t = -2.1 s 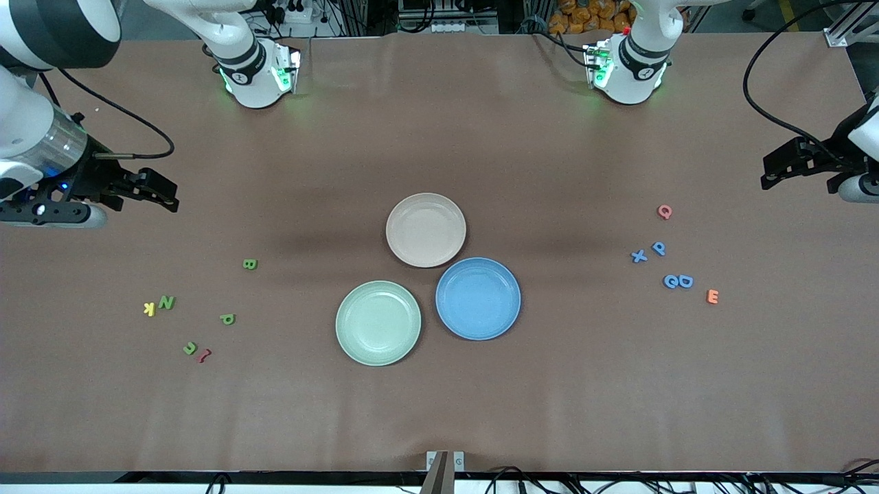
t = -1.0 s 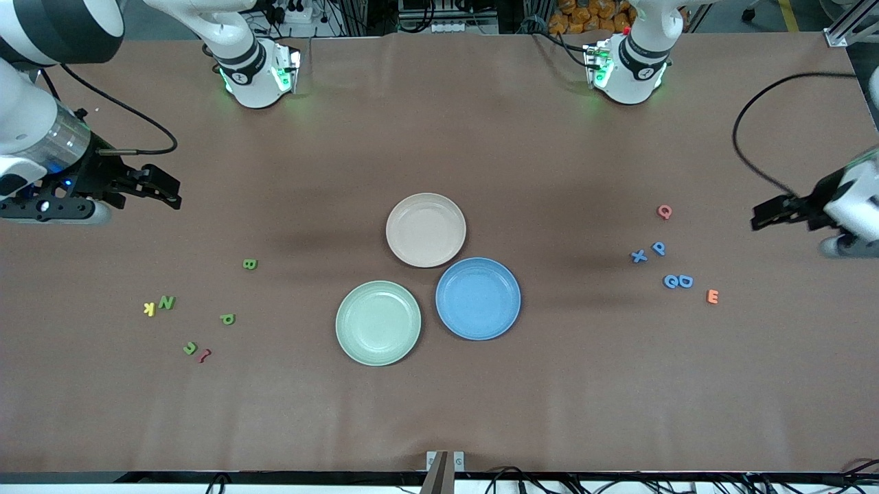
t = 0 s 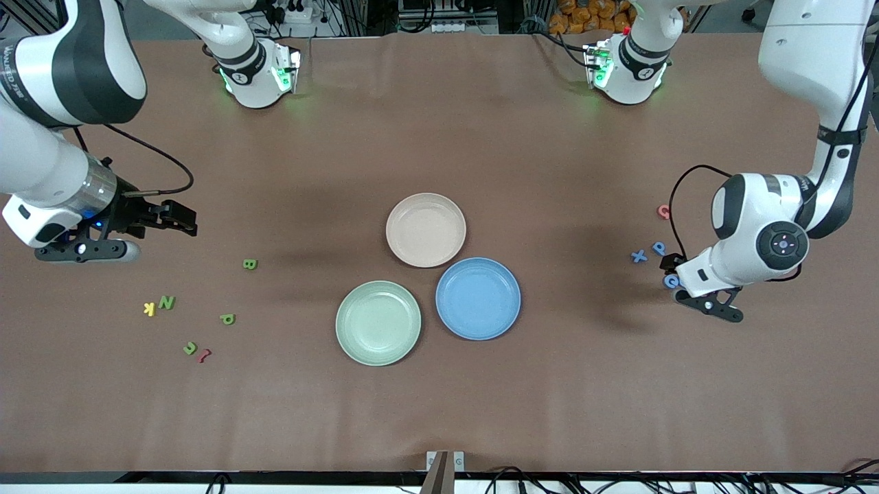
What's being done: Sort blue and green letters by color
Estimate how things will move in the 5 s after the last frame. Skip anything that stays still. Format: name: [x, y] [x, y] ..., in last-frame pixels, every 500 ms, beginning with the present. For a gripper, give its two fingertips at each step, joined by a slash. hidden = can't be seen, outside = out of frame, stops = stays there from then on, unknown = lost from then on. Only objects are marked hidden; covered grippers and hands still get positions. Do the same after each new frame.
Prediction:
green letter P: [228, 318] [228, 318] [228, 318] [228, 318] [228, 318] [228, 318] [228, 318] [228, 318] [242, 322] [255, 325] [346, 309]
blue letter G: [670, 281] [670, 281] [670, 281] [670, 281] [670, 281] [670, 281] hidden hidden hidden hidden [485, 303]
robot's left gripper: [669, 272]/[708, 286] [663, 273]/[698, 290] [661, 271]/[696, 287] [661, 273]/[695, 289] [663, 278]/[685, 286] [665, 281]/[678, 285] [643, 296]/[657, 298] [576, 301]/[590, 300] [506, 292]/[519, 289] [480, 297]/[492, 294] [478, 305]/[513, 296]
robot's right gripper: [146, 233]/[194, 231] [139, 241]/[188, 235] [157, 259]/[200, 255] [177, 284]/[217, 281] [190, 301]/[226, 297] [199, 310]/[232, 307] [207, 316]/[237, 313] [215, 317]/[240, 314] [221, 319]/[234, 318] [252, 324]/[266, 324] [340, 303]/[354, 306]

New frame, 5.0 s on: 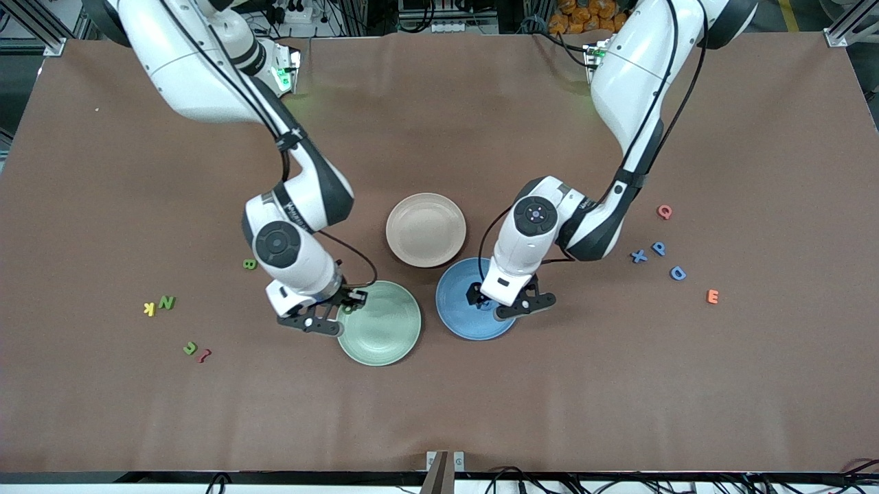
green letter P: [346, 309] [383, 299] [389, 305] stops
robot's left gripper: [478, 305]/[513, 296] [552, 312]/[589, 303] [619, 302]/[655, 290] [646, 285]/[684, 278] [659, 266]/[695, 259] [676, 272]/[709, 260] [657, 286]/[688, 271] [659, 285]/[689, 271] [670, 282]/[682, 276] [671, 286]/[682, 280] [629, 303]/[639, 296]
robot's right gripper: [340, 303]/[354, 306] [376, 294]/[389, 298] [363, 297]/[395, 306] [311, 274]/[351, 284] [251, 261]/[292, 264] [234, 258]/[271, 257] [230, 261]/[261, 260] [238, 263]/[265, 262] [241, 263]/[266, 262] [248, 264]/[263, 263] [248, 266]/[261, 266]

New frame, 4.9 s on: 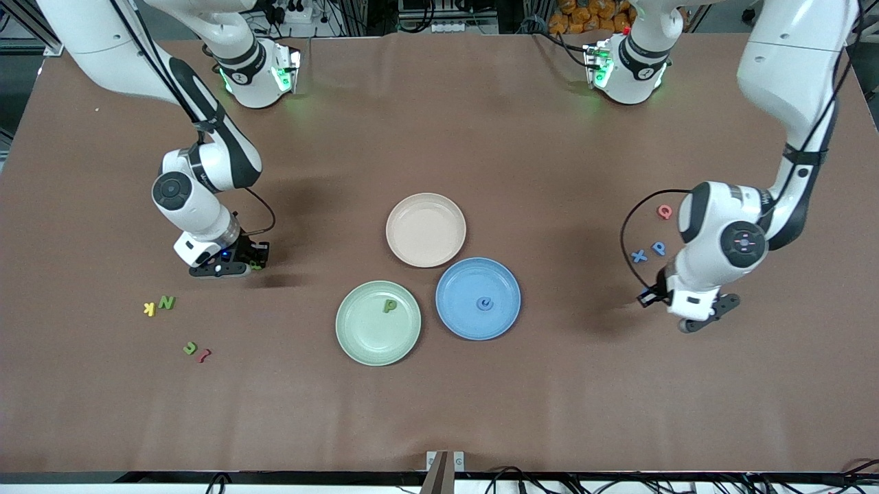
green letter B: [255, 266] [282, 280] [319, 296] [350, 309] [358, 313] stops
robot's left gripper: [644, 301]/[655, 295] [558, 305]/[568, 297] [492, 301]/[502, 294] [467, 285]/[489, 274] [512, 294]/[546, 281] [574, 278]/[609, 268] [620, 254]/[656, 250] [634, 255]/[670, 252] [623, 258]/[657, 255] [618, 258]/[653, 255] [623, 262]/[658, 263]
robot's right gripper: [248, 265]/[261, 264] [271, 274]/[284, 275] [321, 289]/[333, 292] [351, 304]/[364, 308] [352, 308]/[364, 313] [341, 306]/[369, 316] [313, 308]/[350, 312] [241, 315]/[280, 306] [183, 330]/[220, 309] [172, 346]/[203, 318] [164, 353]/[192, 325]

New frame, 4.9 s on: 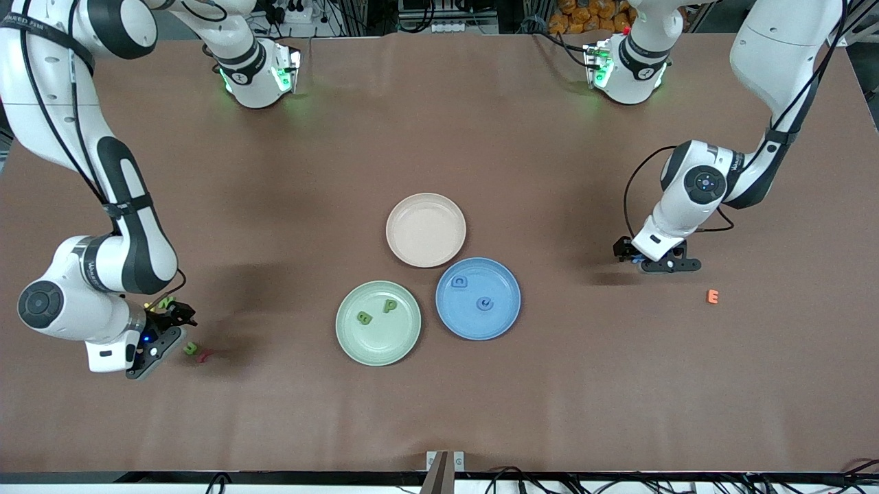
green letter U: [190, 349] [190, 349] [190, 349] [190, 349] [193, 352] [195, 354] [224, 349] [294, 334] [349, 319] [371, 308] [376, 305]
blue letter X: [639, 255] hidden hidden hidden hidden hidden hidden hidden [468, 293] [468, 303] [468, 303]
robot's left gripper: [622, 260]/[657, 259] [613, 263]/[648, 265] [611, 262]/[646, 264] [614, 256]/[649, 258] [623, 257]/[647, 256] [628, 265]/[643, 264] [570, 283]/[584, 279] [482, 292]/[495, 286] [470, 292]/[491, 283] [527, 279]/[563, 272] [611, 261]/[648, 256]
robot's right gripper: [163, 352]/[192, 324] [171, 357]/[196, 333] [175, 358]/[197, 336] [180, 355]/[196, 339] [185, 352]/[193, 344] [184, 355]/[192, 348] [211, 357]/[219, 350] [295, 340]/[305, 336] [346, 319]/[356, 316] [352, 313]/[373, 309] [297, 310]/[336, 306]

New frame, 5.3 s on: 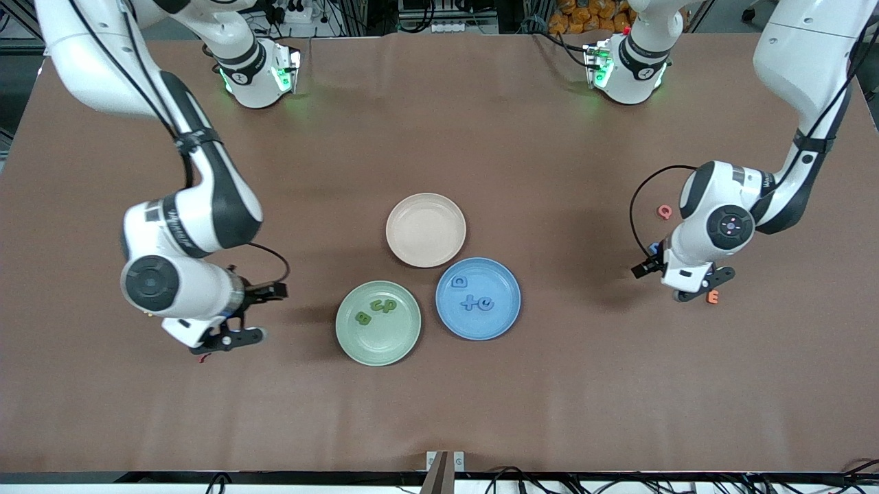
blue letter R: [655, 250] [655, 250] [655, 250] [655, 250] [655, 250] [655, 251] [652, 255] hidden [494, 290] stops
robot's left gripper: [641, 271]/[672, 254] [642, 278]/[669, 256] [643, 268]/[665, 245] [645, 260]/[666, 237] [647, 260]/[667, 238] [652, 256]/[658, 249] [640, 267]/[646, 260] [564, 275]/[571, 269] [505, 293]/[513, 287] [500, 304]/[523, 288] [549, 309]/[582, 293]
robot's right gripper: [237, 303]/[278, 295] [192, 303]/[228, 281] [168, 313]/[194, 282] [160, 314]/[180, 281] [156, 315]/[174, 283] [157, 313]/[174, 283] [162, 314]/[178, 286] [163, 314]/[177, 289] [160, 313]/[173, 292] [162, 310]/[169, 298] [164, 312]/[172, 300]

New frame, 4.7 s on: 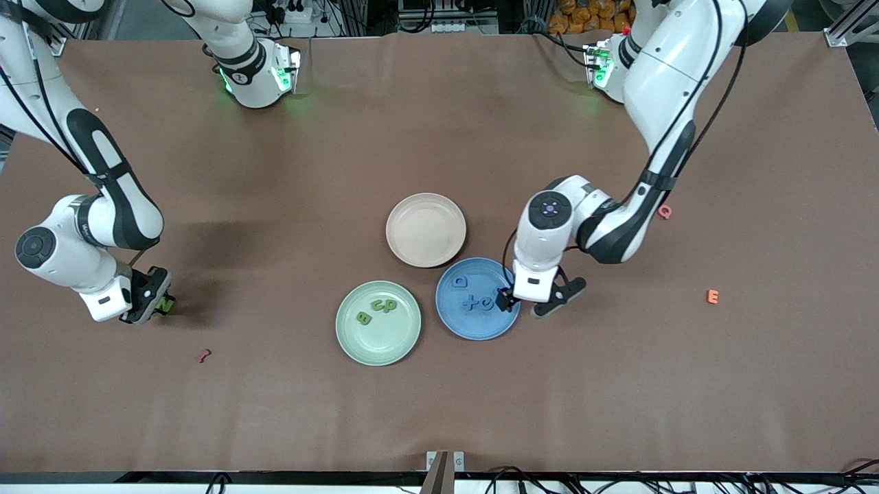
green letter N: [165, 305] [174, 309] [245, 303] [310, 298] [355, 294] [377, 295] stops
robot's left gripper: [509, 308]/[538, 289] [574, 304]/[608, 290] [594, 279]/[628, 265] [638, 265]/[674, 255] [674, 255]/[715, 251] [692, 237]/[735, 232] [710, 238]/[753, 231] [733, 214]/[782, 210] [746, 192]/[802, 190] [760, 183]/[816, 181] [758, 182]/[814, 180]
robot's right gripper: [162, 311]/[169, 299] [173, 315]/[181, 302] [230, 314]/[241, 304] [311, 299]/[324, 293] [358, 292]/[372, 289] [371, 298]/[385, 296] [367, 301]/[389, 297] [355, 306]/[393, 300] [331, 310]/[371, 306] [285, 286]/[331, 283] [252, 265]/[302, 265]

